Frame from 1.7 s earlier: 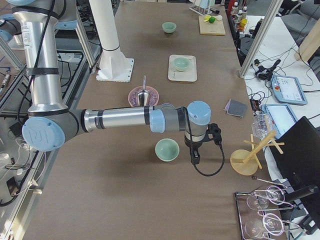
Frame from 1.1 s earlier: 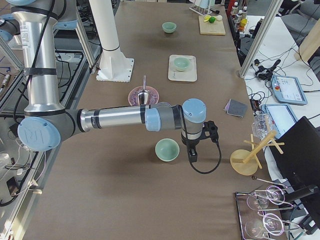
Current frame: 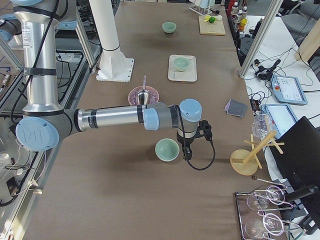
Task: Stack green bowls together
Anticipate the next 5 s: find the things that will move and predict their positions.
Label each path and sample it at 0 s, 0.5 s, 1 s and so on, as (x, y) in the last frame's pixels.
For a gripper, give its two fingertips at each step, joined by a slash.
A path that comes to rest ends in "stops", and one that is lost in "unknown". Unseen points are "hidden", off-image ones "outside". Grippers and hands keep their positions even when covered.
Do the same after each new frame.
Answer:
green bowl: (167, 149) (167, 149) (167, 149) (167, 150) (167, 150) (168, 148) (175, 133) (182, 119) (184, 91) (184, 65) (182, 59)
robot's left gripper: outside outside outside outside outside outside outside (179, 0)/(179, 4) (177, 9)/(176, 13) (174, 17)/(173, 21) (172, 22)/(170, 25)
robot's right gripper: (181, 141)/(186, 157) (179, 141)/(183, 156) (177, 142)/(181, 157) (179, 150)/(181, 163) (175, 151)/(177, 163) (171, 157)/(172, 162) (174, 151)/(174, 152) (187, 112)/(187, 113) (186, 84)/(186, 84) (180, 72)/(180, 72) (177, 64)/(177, 65)

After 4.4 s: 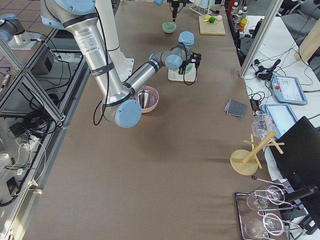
green bowl: (184, 65) (182, 60) (181, 55) (181, 57) (181, 60) stops
green bowl: (169, 28) (169, 28) (170, 28) (174, 30) (178, 32) (181, 37) (182, 45) (182, 51) (182, 57) (182, 60) (182, 60)
robot's left gripper: (175, 16)/(173, 20) (172, 22)/(171, 25) (171, 24)/(171, 25) (171, 25)/(171, 25) (174, 26)/(174, 26) (185, 30)/(185, 31) (182, 41)/(182, 42) (178, 51)/(179, 51) (183, 45)/(184, 48) (185, 24)/(185, 27) (182, 4)/(179, 8)
robot's right gripper: (181, 73)/(181, 74) (177, 65)/(177, 66) (177, 62)/(177, 62) (180, 62)/(180, 63) (180, 61)/(179, 64) (186, 58)/(182, 67) (193, 76)/(189, 88) (193, 88)/(191, 101) (194, 91)/(191, 104) (192, 110)/(191, 125) (188, 138)/(190, 154)

